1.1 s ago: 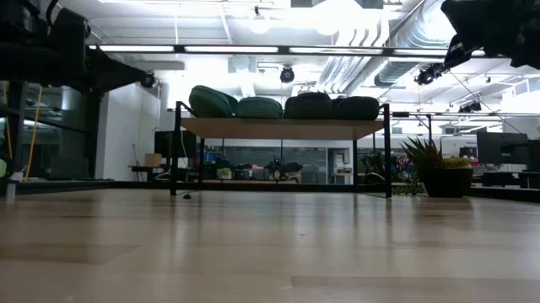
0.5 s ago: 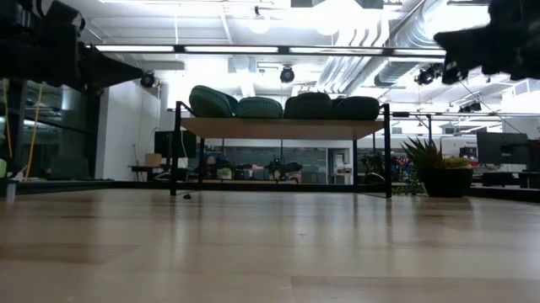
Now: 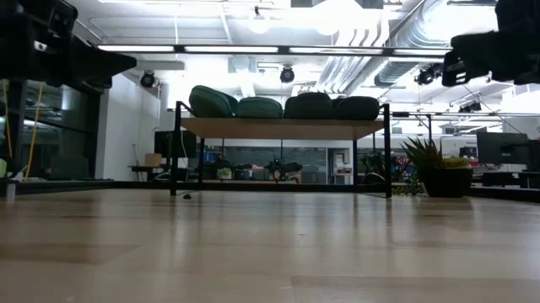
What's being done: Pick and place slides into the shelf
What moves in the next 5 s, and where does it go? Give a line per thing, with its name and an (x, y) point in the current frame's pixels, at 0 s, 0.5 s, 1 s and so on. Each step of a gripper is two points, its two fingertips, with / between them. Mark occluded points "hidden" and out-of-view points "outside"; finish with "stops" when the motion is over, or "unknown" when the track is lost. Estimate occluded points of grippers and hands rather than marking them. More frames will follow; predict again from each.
robot's left gripper: (135, 62)/(135, 62) (137, 82)/(137, 82) (140, 79)/(140, 79) (141, 91)/(141, 91) stops
robot's right gripper: (453, 40)/(453, 40) (431, 68)/(431, 68) (423, 76)/(423, 76) stops

